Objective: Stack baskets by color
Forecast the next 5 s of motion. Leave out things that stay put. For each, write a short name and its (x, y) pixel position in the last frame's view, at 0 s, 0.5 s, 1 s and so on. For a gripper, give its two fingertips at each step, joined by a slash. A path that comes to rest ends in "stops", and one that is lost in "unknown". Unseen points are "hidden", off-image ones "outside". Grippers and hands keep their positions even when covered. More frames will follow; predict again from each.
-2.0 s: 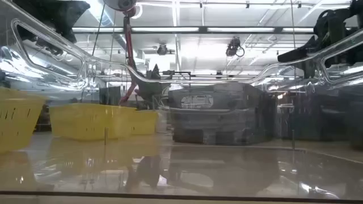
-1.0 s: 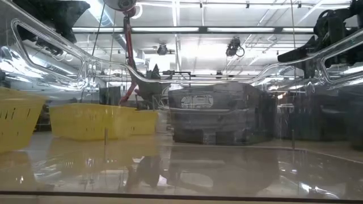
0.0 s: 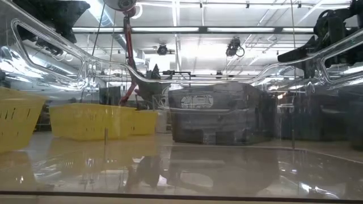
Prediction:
robot's left gripper: (88, 5)/(87, 3) (88, 5)/(87, 3) (88, 5)/(87, 3) (88, 5)/(87, 3) (88, 5)/(87, 3) (88, 5)/(87, 3) (88, 5)/(87, 3) (88, 4)/(86, 3) outside outside (99, 12)/(99, 11)
robot's right gripper: (276, 60)/(276, 60) (276, 60)/(276, 60) (276, 60)/(276, 60) (276, 60)/(276, 60) (276, 60)/(276, 60) (276, 60)/(276, 60) (276, 60)/(276, 60) (276, 54)/(276, 55) (286, 14)/(286, 15) (288, 6)/(288, 7) (262, 12)/(261, 13)

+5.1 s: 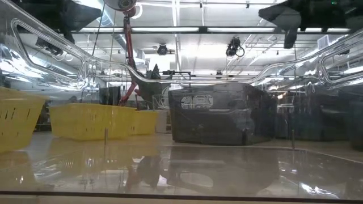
robot's left gripper: (101, 12)/(101, 11) (112, 10)/(113, 9) (114, 16)/(115, 16) (115, 24)/(115, 24) (116, 26)/(116, 26) (115, 24)/(115, 23) (112, 24)/(112, 23) (112, 24)/(112, 24) (119, 34)/(119, 34) (119, 30)/(119, 29) (108, 24)/(108, 24)
robot's right gripper: (257, 12)/(257, 13) outside (263, 10)/(261, 15) (263, 45)/(262, 49) (298, 52)/(295, 57) outside outside outside outside outside outside

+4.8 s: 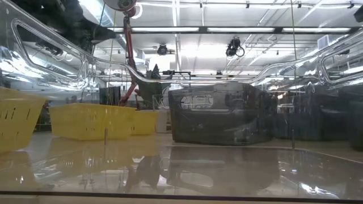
smoky gray translucent basket: (358, 120) (358, 120) (358, 120) (358, 120) (358, 120) (358, 120) (358, 116) (356, 105) (349, 79) (343, 62) (310, 50)
robot's left gripper: (114, 33)/(113, 32) (102, 23)/(102, 23) (98, 22)/(98, 21) (106, 33)/(106, 32) (105, 39)/(105, 39) (106, 38)/(106, 37) (106, 38)/(106, 38) (107, 38)/(106, 37) (108, 25)/(107, 24) stops

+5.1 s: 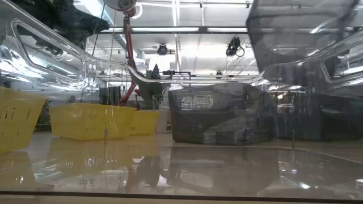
smoky gray translucent basket: (302, 48) (290, 48) (303, 68) (313, 82) (313, 88) (315, 93) (322, 102) (328, 109) (329, 112) stops
robot's left gripper: (108, 24)/(107, 23) (108, 27)/(107, 26) (107, 32)/(107, 31) (107, 33)/(107, 33) (106, 38)/(106, 38) (106, 39)/(106, 38) (106, 38)/(106, 38) (107, 38)/(106, 38) (108, 37)/(107, 37) (108, 38)/(107, 38) (107, 41)/(107, 40)
robot's right gripper: outside (268, 13)/(268, 13) (286, 38)/(286, 38) (293, 51)/(293, 51) (288, 56)/(288, 56) (292, 64)/(294, 64) (299, 77)/(306, 77) (304, 79)/(310, 77) (301, 88)/(305, 86) (301, 78)/(306, 77) (254, 59)/(264, 62)

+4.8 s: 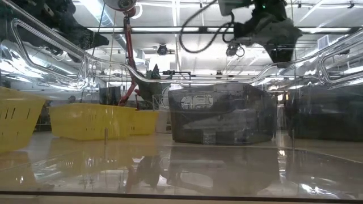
robot's left gripper: (107, 41)/(107, 40) (107, 43)/(107, 42) (106, 44)/(105, 43) (106, 44)/(105, 44) (105, 37)/(104, 36) (97, 33)/(97, 32) (92, 29)/(91, 28) stops
robot's right gripper: (278, 68)/(285, 69) (214, 43)/(224, 51) (185, 33)/(193, 42) (175, 53)/(184, 62) (170, 36)/(179, 47) (180, 32)/(189, 41) (172, 72)/(181, 79) (171, 81)/(181, 84) (180, 97)/(189, 98) (188, 109)/(193, 109) (191, 109)/(191, 109)

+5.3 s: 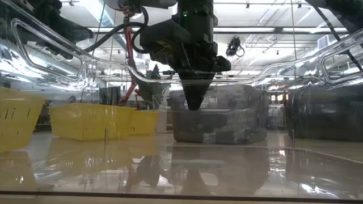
smoky gray translucent basket: (220, 114) (225, 107) (227, 94) (228, 79) (227, 58) (229, 35) (241, 25) (274, 42) (311, 65) (327, 79) (328, 89)
robot's left gripper: (92, 34)/(92, 33) (90, 38)/(90, 37) (90, 38)/(89, 37) (90, 39)/(89, 37) (90, 39)/(89, 38) (90, 39)/(89, 38) (90, 39)/(89, 38) (92, 27)/(91, 26) (92, 23)/(91, 22) (92, 21)/(91, 20) (92, 18)/(91, 16)
robot's right gripper: (194, 109)/(194, 109) (201, 105)/(201, 105) (201, 83)/(201, 84) (204, 68)/(204, 68) (204, 45)/(204, 45) (208, 8)/(208, 8) outside (265, 0)/(265, 0) (298, 36)/(299, 36) (311, 57)/(311, 57) (309, 64)/(309, 64)

